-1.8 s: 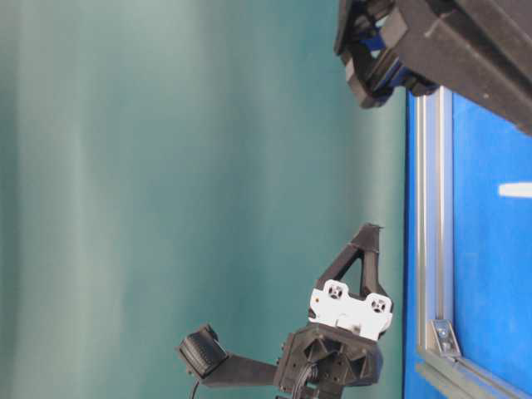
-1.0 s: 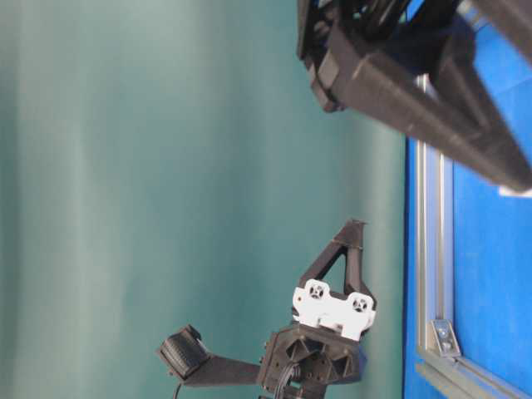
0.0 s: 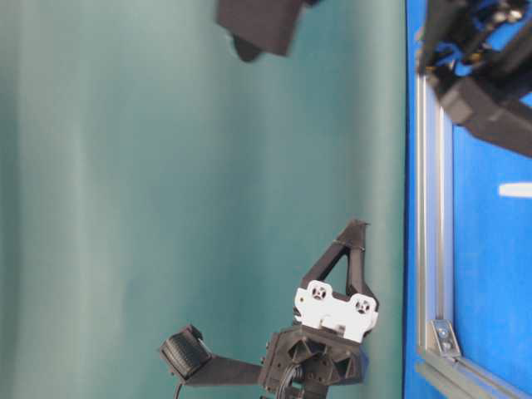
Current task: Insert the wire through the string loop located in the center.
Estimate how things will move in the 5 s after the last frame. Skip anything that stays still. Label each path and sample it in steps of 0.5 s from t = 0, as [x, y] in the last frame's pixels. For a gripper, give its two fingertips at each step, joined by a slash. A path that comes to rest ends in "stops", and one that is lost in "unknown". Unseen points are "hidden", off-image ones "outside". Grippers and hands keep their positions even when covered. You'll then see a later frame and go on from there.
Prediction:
right gripper: outside outside outside outside [530, 162]/[530, 162] [530, 162]/[530, 162] [530, 162]/[530, 162] [530, 162]/[530, 162] [530, 146]/[530, 146] [530, 67]/[530, 67] outside

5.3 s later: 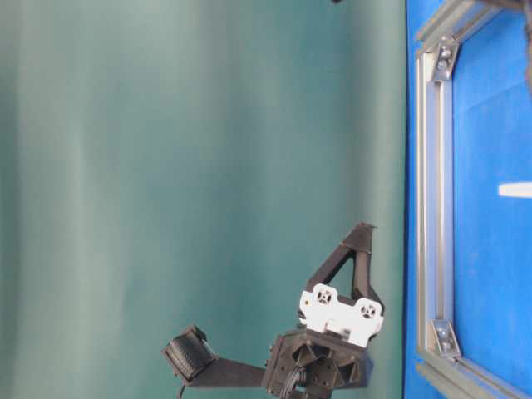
black USB wire: [529, 71] [519, 114] [515, 119] [514, 119] [514, 119] [513, 120] [513, 136] [527, 205] [529, 241] stops
left gripper: [369, 225]/[363, 224] [371, 227]/[365, 225] [371, 227]/[365, 225] [371, 227]/[365, 225] [371, 227]/[365, 225] [371, 227]/[365, 225] [372, 227]/[366, 225] [372, 227]/[366, 225] [377, 228]/[370, 226] [394, 230]/[386, 227] [443, 240]/[430, 235]
right gripper: [527, 8]/[519, 10] [515, 48]/[506, 55] [510, 52]/[500, 60] [509, 53]/[499, 60] [509, 53]/[499, 60] [508, 54]/[498, 61] [511, 72]/[500, 79] [530, 154]/[523, 159] [530, 193]/[524, 199] stops

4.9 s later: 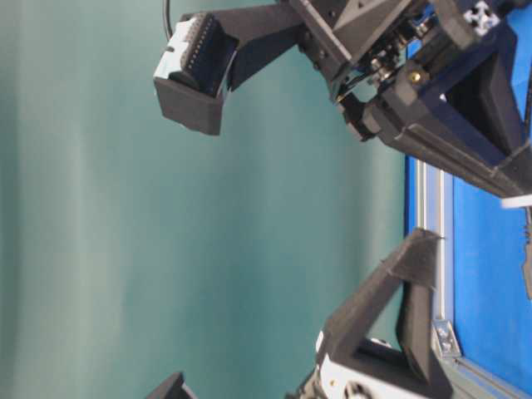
left gripper: [432, 234]/[421, 230] [503, 269]/[485, 262] [520, 269]/[479, 252] [524, 264]/[474, 243] [530, 265]/[493, 244] [530, 274]/[530, 248] [530, 272]/[530, 247] [530, 271]/[530, 246] [530, 264]/[529, 245] [530, 252]/[530, 246] [530, 256]/[530, 250]
right gripper: [530, 193]/[524, 199] [530, 193]/[524, 199] [530, 193]/[524, 199] [530, 193]/[524, 199] [530, 193]/[524, 199] [530, 193]/[524, 199] [530, 193]/[524, 199] [530, 193]/[524, 198] [530, 191]/[526, 197] [530, 187]/[530, 193] [530, 181]/[529, 189]

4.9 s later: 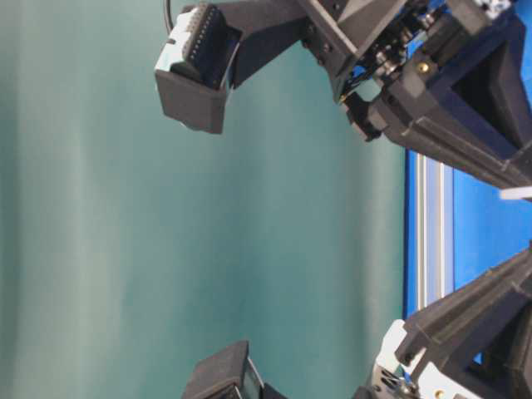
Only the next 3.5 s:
left gripper: [530, 250]/[530, 244] [530, 281]/[530, 276] [530, 299]/[530, 294] outside outside outside outside outside
right gripper: [530, 185]/[530, 191] [530, 163]/[520, 182] [530, 149]/[510, 175] [530, 146]/[500, 174] [530, 149]/[481, 175] [516, 139]/[458, 169] [473, 130]/[420, 163] [413, 123]/[372, 157]

